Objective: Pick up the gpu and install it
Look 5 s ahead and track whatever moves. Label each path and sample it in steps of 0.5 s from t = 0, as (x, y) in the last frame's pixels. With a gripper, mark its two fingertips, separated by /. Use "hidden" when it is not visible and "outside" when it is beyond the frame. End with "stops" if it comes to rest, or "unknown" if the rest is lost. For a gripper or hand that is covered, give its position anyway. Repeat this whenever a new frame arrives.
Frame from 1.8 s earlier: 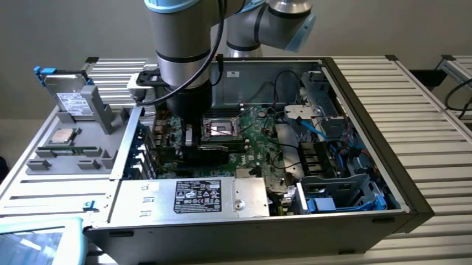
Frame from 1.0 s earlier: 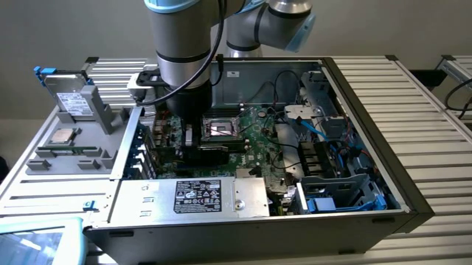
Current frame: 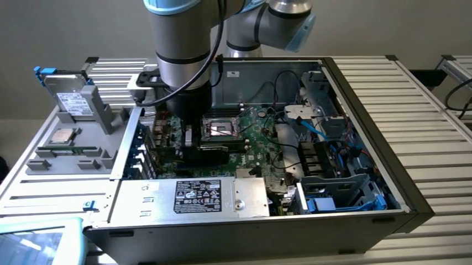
gripper: (196, 149)/(196, 156) (196, 148)/(196, 158) (196, 144)/(195, 153) (195, 141)/(194, 151) (195, 140)/(194, 149) (194, 143)/(194, 145) stops

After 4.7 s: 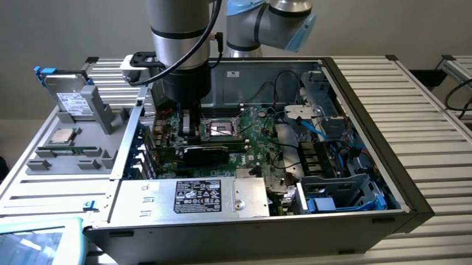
gripper: (194, 141)/(194, 143) (193, 142)/(193, 143) (190, 142)/(189, 143) (188, 141)/(188, 142) (186, 140)/(185, 142) (183, 141)/(183, 142) stops

